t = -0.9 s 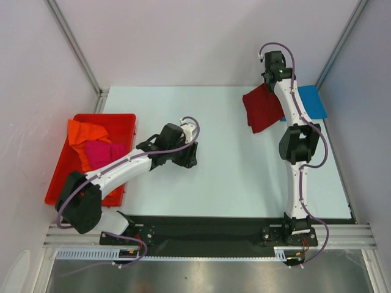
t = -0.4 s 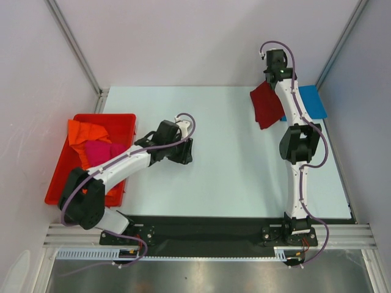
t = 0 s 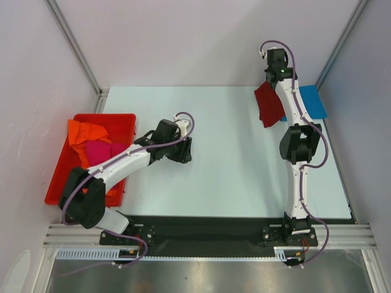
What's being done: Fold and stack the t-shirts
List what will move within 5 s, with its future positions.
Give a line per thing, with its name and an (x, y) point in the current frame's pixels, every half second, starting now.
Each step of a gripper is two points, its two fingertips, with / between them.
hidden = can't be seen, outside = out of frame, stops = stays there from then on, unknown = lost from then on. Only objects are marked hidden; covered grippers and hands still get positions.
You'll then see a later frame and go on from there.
dark red folded t-shirt: (271, 103) (277, 102) (280, 100) (282, 99) (287, 99) (293, 98) (295, 101) (297, 103) (300, 102) (304, 102) (305, 102)
robot's right gripper: (287, 83)/(287, 83) (289, 80)/(289, 80) (288, 76)/(288, 76) (290, 75)/(290, 75) (297, 74)/(297, 74) (304, 74)/(304, 74) (304, 80)/(304, 80) (307, 88)/(307, 88) (309, 93)/(317, 90) (303, 84)/(319, 80) (287, 93)/(287, 93)

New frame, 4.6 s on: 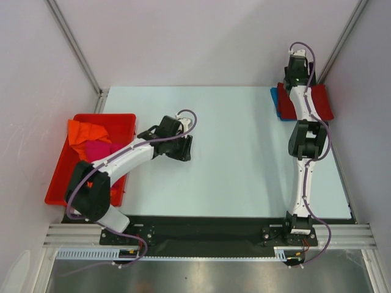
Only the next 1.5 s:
robot's left gripper: (181, 156)/(190, 158) (181, 154)/(191, 156) (170, 170)/(183, 170) (172, 186)/(181, 183)
robot's right gripper: (299, 84)/(314, 82) (278, 101)/(278, 101) (245, 143)/(254, 147) (245, 175)/(256, 180)

